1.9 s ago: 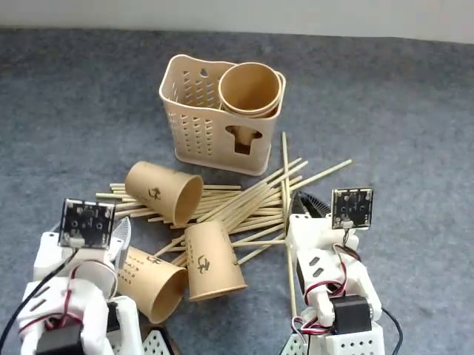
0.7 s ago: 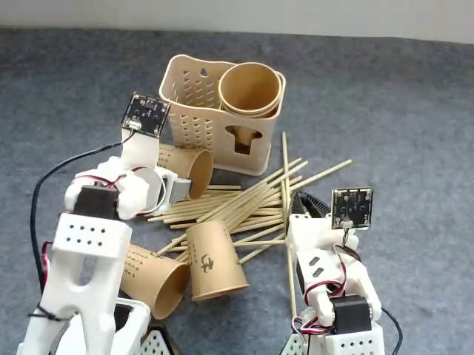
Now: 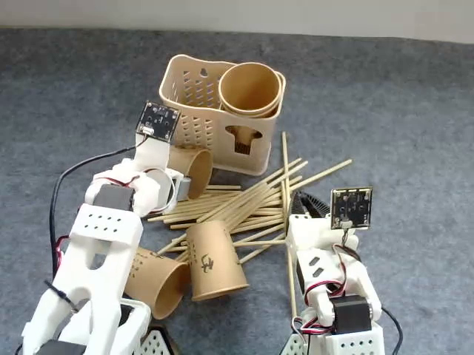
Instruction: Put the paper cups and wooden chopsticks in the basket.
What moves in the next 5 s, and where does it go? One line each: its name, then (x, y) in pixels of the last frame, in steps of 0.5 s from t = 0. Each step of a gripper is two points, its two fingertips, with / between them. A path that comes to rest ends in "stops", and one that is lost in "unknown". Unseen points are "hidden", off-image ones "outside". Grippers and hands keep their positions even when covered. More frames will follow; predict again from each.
brown paper cup: (175, 169) (170, 166) (167, 169) (164, 173) (155, 170) (147, 150) (183, 131) (224, 110) (238, 105) (241, 95) (243, 84)
left gripper: (150, 180)/(185, 189) (141, 174)/(170, 185) (141, 176)/(159, 184) (141, 179)/(148, 182) (130, 173)/(135, 175) (116, 156)/(121, 158) (144, 142)/(149, 145) (187, 120)/(192, 122) (204, 115)/(209, 118) (205, 101)/(216, 105) (204, 83)/(222, 89)

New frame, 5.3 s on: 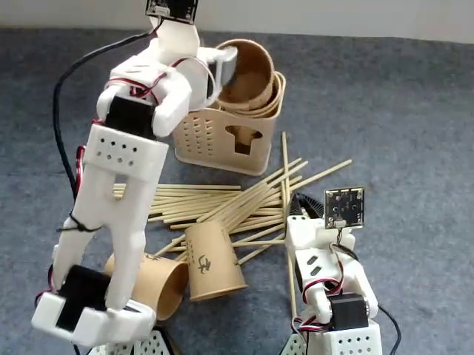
brown paper cup: (244, 77) (248, 101) stops
brown paper cup: (149, 280) (149, 280) (149, 280) (149, 280) (149, 280) (149, 280) (148, 281) (147, 281) (148, 281) (154, 270) (164, 226)
left gripper: (204, 72)/(226, 80) (191, 75)/(214, 83) (164, 130)/(188, 143) (154, 186)/(174, 202) (150, 236)/(166, 252) (159, 259)/(173, 276) (162, 263)/(176, 279) (162, 264)/(176, 281) (163, 266)/(174, 281) (160, 254)/(164, 258) (156, 212)/(160, 215)

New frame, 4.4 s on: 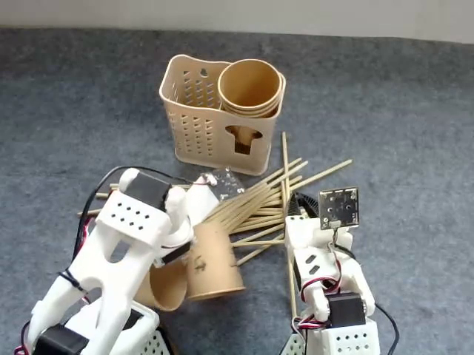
brown paper cup: (152, 279) (162, 235) (172, 191) (197, 134) (238, 81) (267, 63) (258, 74) (248, 97) stops
left gripper: (161, 263)/(164, 267) (156, 220)/(161, 224) (152, 178)/(157, 181) (165, 118)/(171, 120) (202, 61)/(209, 63) (237, 46)/(244, 49) (204, 51)/(228, 61) (188, 75)/(216, 81) (200, 96)/(231, 102) (191, 112)/(221, 121) (175, 166)/(200, 182)

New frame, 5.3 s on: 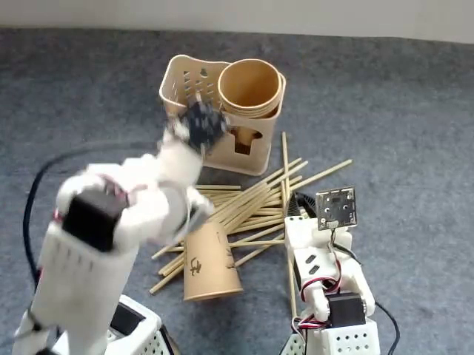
brown paper cup: (210, 262) (210, 262) (212, 261) (216, 260) (241, 246) (216, 194) (226, 144) (241, 99) (257, 78) (261, 80) (259, 73)
left gripper: (170, 211)/(194, 231) (188, 254)/(207, 276) (200, 278)/(214, 301) (204, 275)/(210, 294) (214, 256)/(218, 260) (186, 212)/(190, 217) (192, 167)/(197, 170) (208, 121)/(213, 124) (226, 94)/(231, 98) (220, 97)/(233, 104) (190, 95)/(221, 102)

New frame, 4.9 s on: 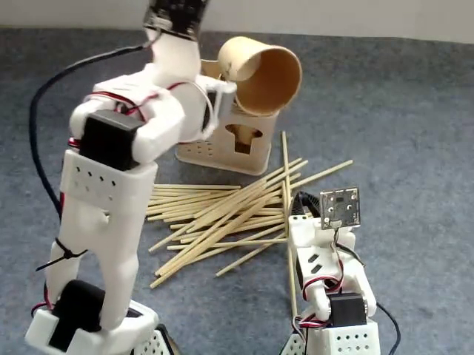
brown paper cup: (248, 101) (252, 87) (250, 94) (249, 100) stops
brown paper cup: (248, 98) (252, 83) (250, 90) (249, 97) stops
brown paper cup: (261, 76) (248, 58) (246, 59) (242, 73) (239, 78) (238, 77) (235, 75) (215, 68) (191, 79) (188, 81) (185, 83)
left gripper: (195, 97)/(225, 106) (170, 86)/(204, 88) (163, 80)/(198, 83) (184, 96)/(218, 102) (188, 103)/(221, 111) (179, 104)/(212, 111) (167, 105)/(201, 111) (178, 105)/(212, 110) (170, 102)/(205, 106) (163, 103)/(189, 106) (155, 103)/(172, 106)

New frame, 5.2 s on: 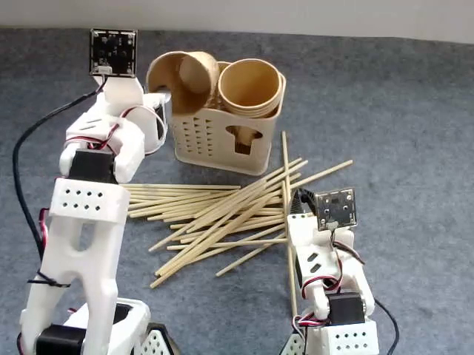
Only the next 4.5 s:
brown paper cup: (184, 84) (195, 91) (224, 88) (241, 87) (243, 75) (244, 89) stops
left gripper: (152, 104)/(166, 106) (156, 90)/(164, 91) (184, 82)/(190, 83) (199, 80)/(211, 83) (189, 68)/(217, 75) (170, 48)/(204, 57) (124, 81)/(156, 90) (107, 133)/(137, 139) (100, 175)/(122, 173) (101, 195)/(111, 195)
right gripper: (295, 191)/(300, 189) (295, 191)/(300, 189) (295, 191)/(300, 189) (295, 191)/(300, 189) (295, 191)/(300, 189) (295, 191)/(300, 189) (295, 191)/(300, 189) (295, 191)/(300, 189) (295, 191)/(300, 189) (293, 203)/(298, 202)

